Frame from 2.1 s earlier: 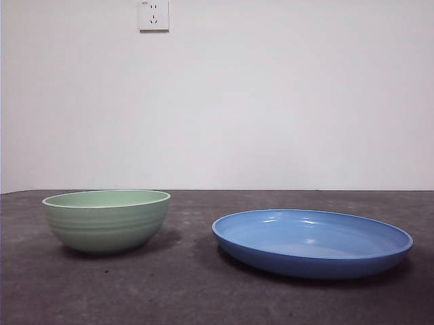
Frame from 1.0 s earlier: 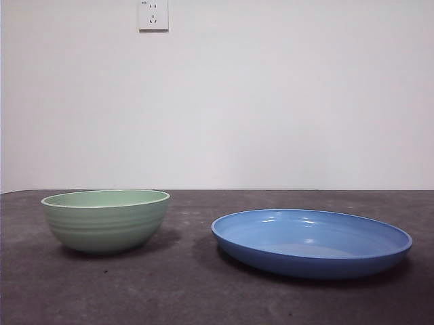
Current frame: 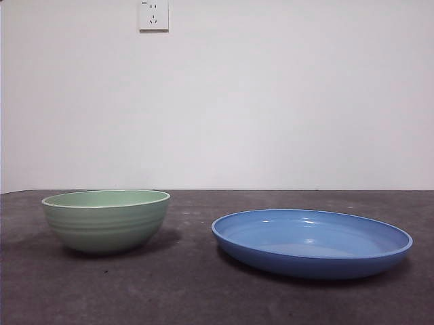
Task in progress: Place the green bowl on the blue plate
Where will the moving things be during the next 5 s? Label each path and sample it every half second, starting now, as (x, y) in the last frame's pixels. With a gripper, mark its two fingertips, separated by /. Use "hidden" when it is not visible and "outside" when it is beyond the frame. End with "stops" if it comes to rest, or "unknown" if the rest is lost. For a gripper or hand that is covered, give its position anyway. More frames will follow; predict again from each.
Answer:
green bowl: (106, 221) (106, 221) (106, 221) (106, 221) (106, 221) (106, 221) (106, 221) (106, 221) (106, 221) (106, 221) (108, 197)
left gripper: outside outside outside outside (0, 75)/(15, 25) (0, 98)/(42, 56) (5, 145)/(72, 114) (22, 194)/(88, 171) (35, 209)/(87, 196) (44, 208)/(72, 208) (50, 185)/(69, 188)

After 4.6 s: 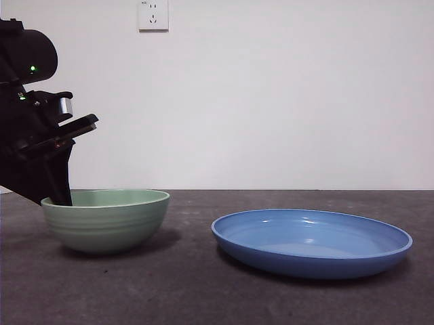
green bowl: (106, 221) (108, 190) (174, 167) (244, 145) (302, 200) (302, 218) (298, 221) stops
left gripper: (46, 207)/(68, 211) (51, 178)/(70, 181) (117, 154)/(134, 157) (188, 130)/(203, 132) (241, 177)/(257, 181) (239, 196)/(267, 199) (228, 182)/(282, 177) (133, 92)/(192, 94) (34, 0)/(98, 12) (0, 44)/(45, 31) outside

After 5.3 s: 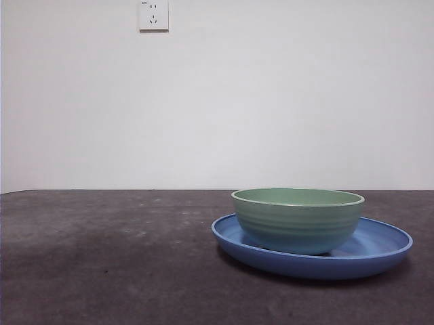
green bowl: (298, 221) (298, 221) (298, 221) (298, 221) (298, 221) (298, 221) (290, 198) (207, 176) (174, 200) (178, 222) (180, 223)
blue plate: (312, 244) (312, 244) (312, 244) (312, 244) (312, 244) (313, 245) (307, 221) (219, 198) (185, 223) (189, 245) (189, 246)
right gripper: outside (405, 37)/(433, 78) (387, 92)/(433, 133) (368, 159)/(423, 197) (365, 221)/(403, 239) (376, 244)/(398, 237) (371, 211)/(391, 205) (294, 194)/(310, 189) (265, 217)/(280, 215) (266, 224)/(286, 228) (273, 134)/(319, 162)

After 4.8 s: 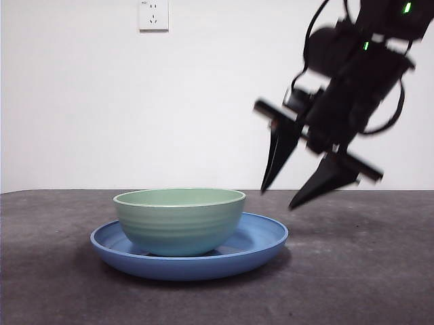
right gripper: (262, 193)/(290, 209) (286, 64)/(353, 108) outside outside outside outside outside outside outside outside outside

